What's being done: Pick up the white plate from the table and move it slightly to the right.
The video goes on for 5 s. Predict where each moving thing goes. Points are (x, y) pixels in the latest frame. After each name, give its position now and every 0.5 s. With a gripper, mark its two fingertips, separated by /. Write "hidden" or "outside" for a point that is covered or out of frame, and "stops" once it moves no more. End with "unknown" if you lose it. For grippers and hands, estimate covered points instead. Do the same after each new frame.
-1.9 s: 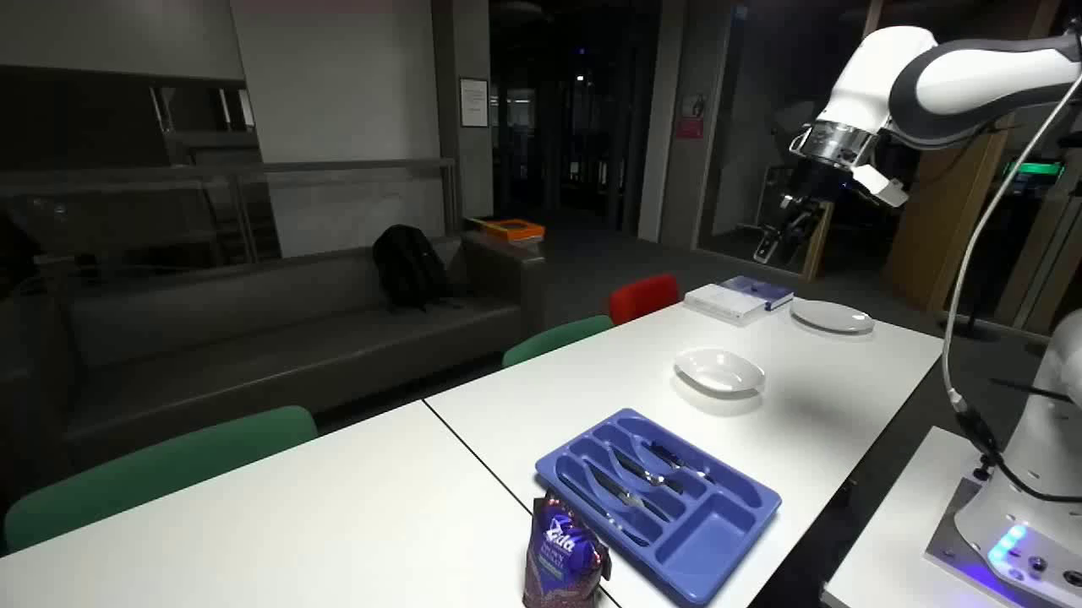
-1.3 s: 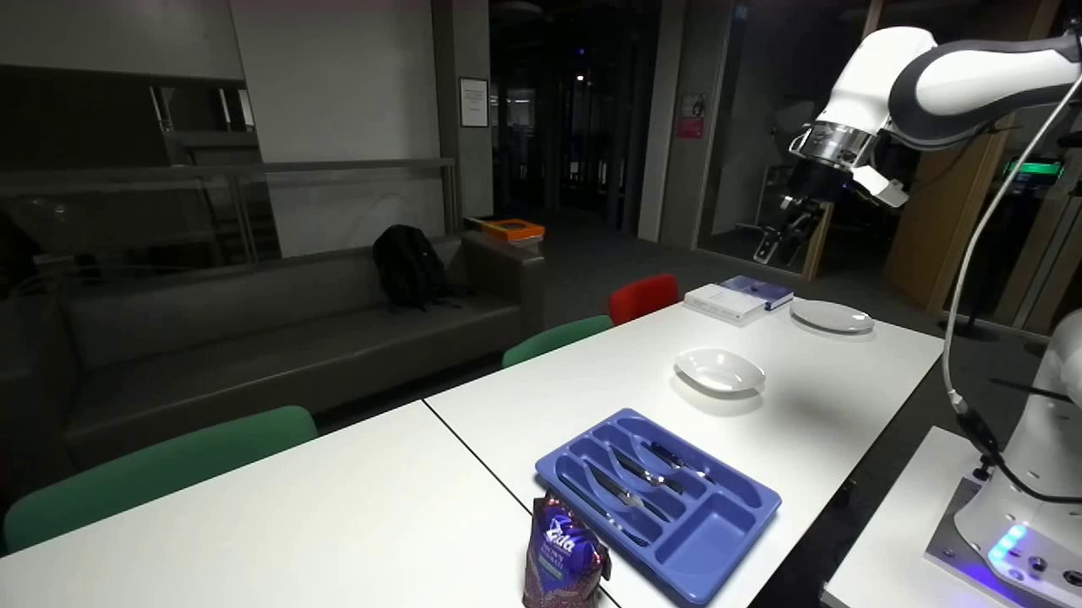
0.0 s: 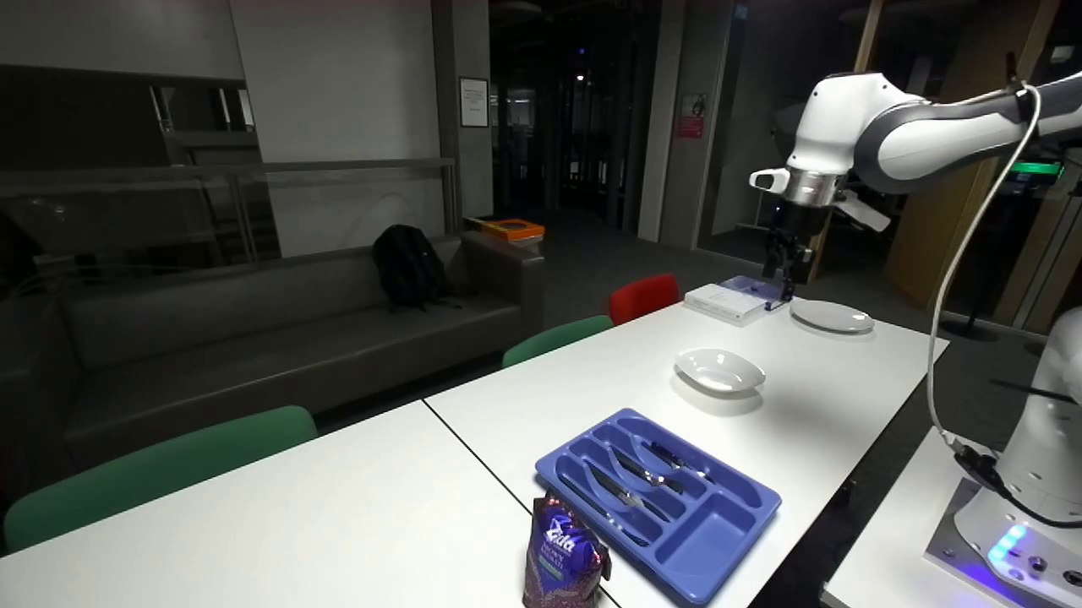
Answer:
gripper: (765, 277)/(780, 300) (762, 282)/(790, 304) (762, 281)/(790, 302) (756, 282)/(781, 306) (743, 294)/(762, 320) (734, 313)/(746, 339) (736, 336)/(749, 362) (739, 338)/(748, 364) (743, 364)/(748, 391) (743, 373)/(753, 403) (742, 373)/(752, 404)

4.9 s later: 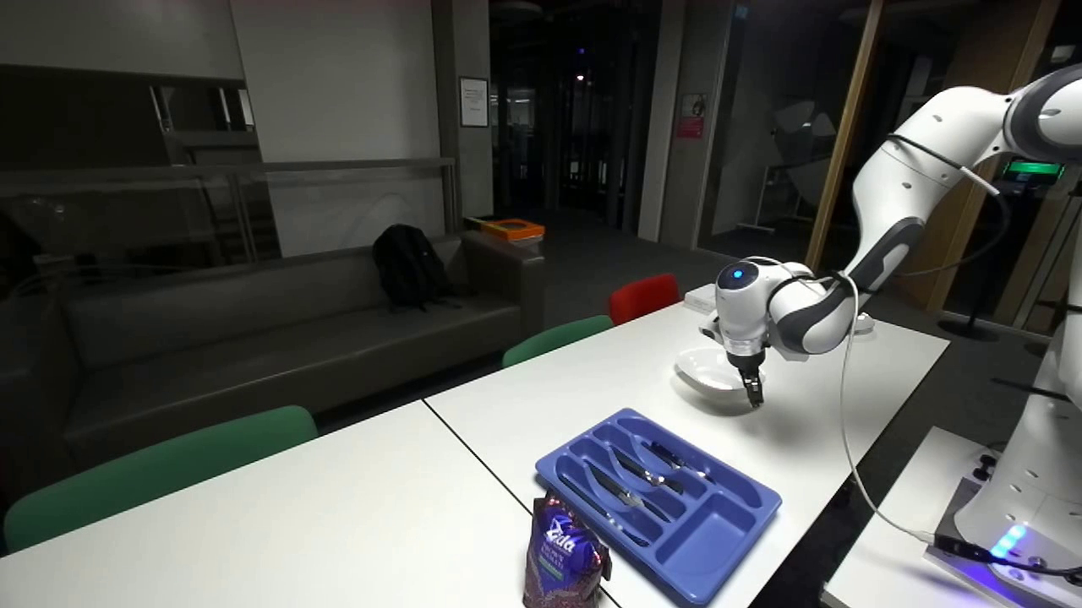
gripper: (742, 373)/(752, 404) (742, 365)/(750, 397) (740, 357)/(747, 390) (737, 360)/(747, 393) (735, 360)/(737, 392) (733, 362)/(736, 394) (732, 361)/(734, 393) (723, 355)/(724, 388) (714, 363)/(716, 395) stops

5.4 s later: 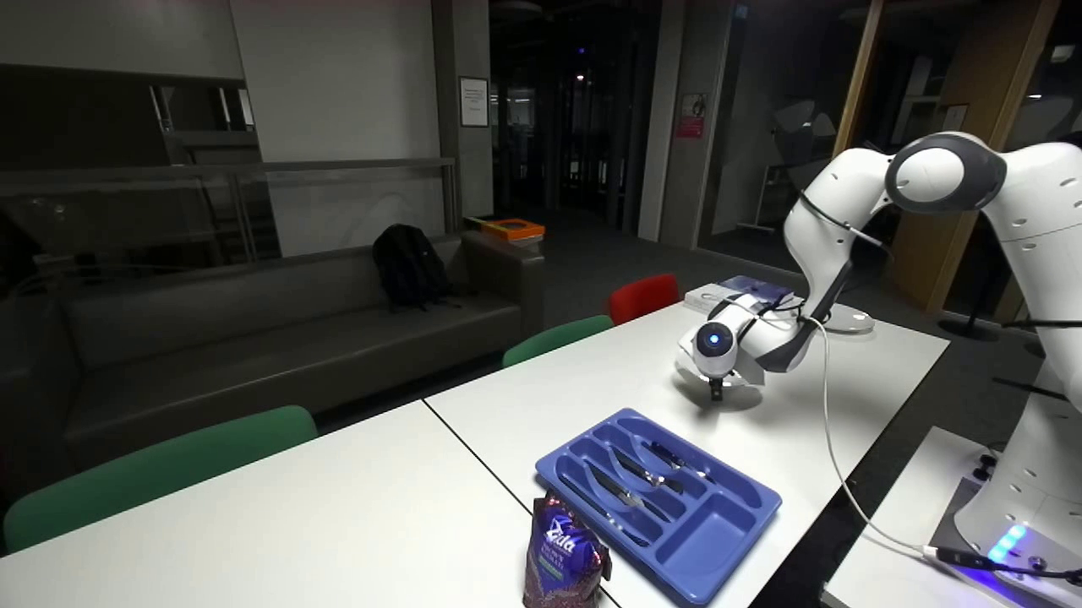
white deep plate: (720, 372) (718, 368) (708, 363) (714, 363) (732, 360) (752, 352) (772, 345) (801, 349) (817, 355) stops
gripper: (712, 359)/(714, 391) (711, 370)/(713, 384) (714, 377)/(714, 380) (715, 376)/(715, 379) (739, 376)/(739, 379) (755, 369)/(755, 372) (777, 359)/(776, 362) (805, 363)/(805, 366) (823, 372)/(822, 375) stops

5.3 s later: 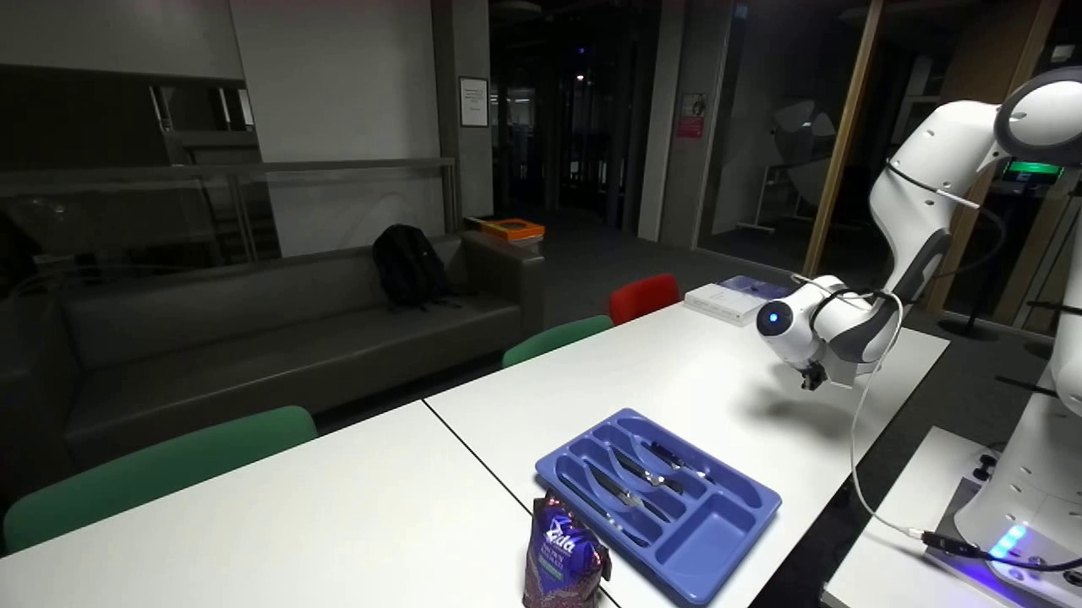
white deep plate: (820, 358) (826, 363) (839, 361) (849, 359) (848, 354) (833, 347) (822, 347) (815, 351) (811, 358) stops
gripper: (822, 373)/(821, 377) (820, 379)/(820, 382) (827, 375)/(826, 378) (834, 372)/(832, 374) (833, 364)/(831, 366) (815, 357)/(814, 360) (807, 359)/(805, 361) (800, 363)/(799, 366) (795, 367)/(793, 370) stops

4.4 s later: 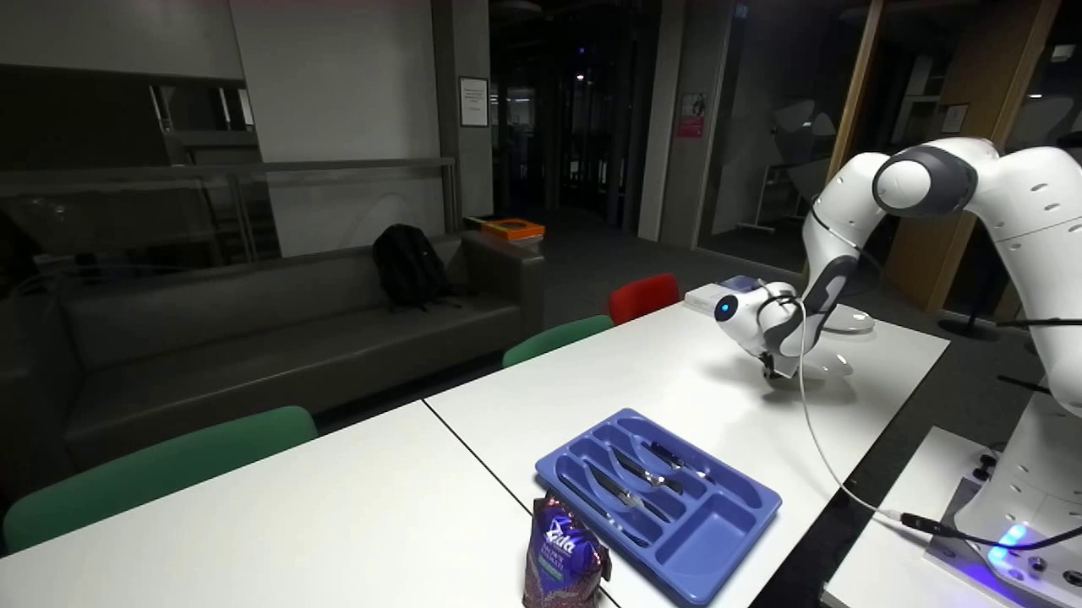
gripper: (794, 370)/(793, 373) (792, 370)/(791, 373) (792, 368)/(789, 374) (794, 356)/(782, 377) (816, 351)/(802, 375) (845, 342)/(830, 369) (849, 338)/(835, 364) (851, 340)/(840, 367) (855, 347)/(845, 374) (855, 348)/(845, 374) unknown

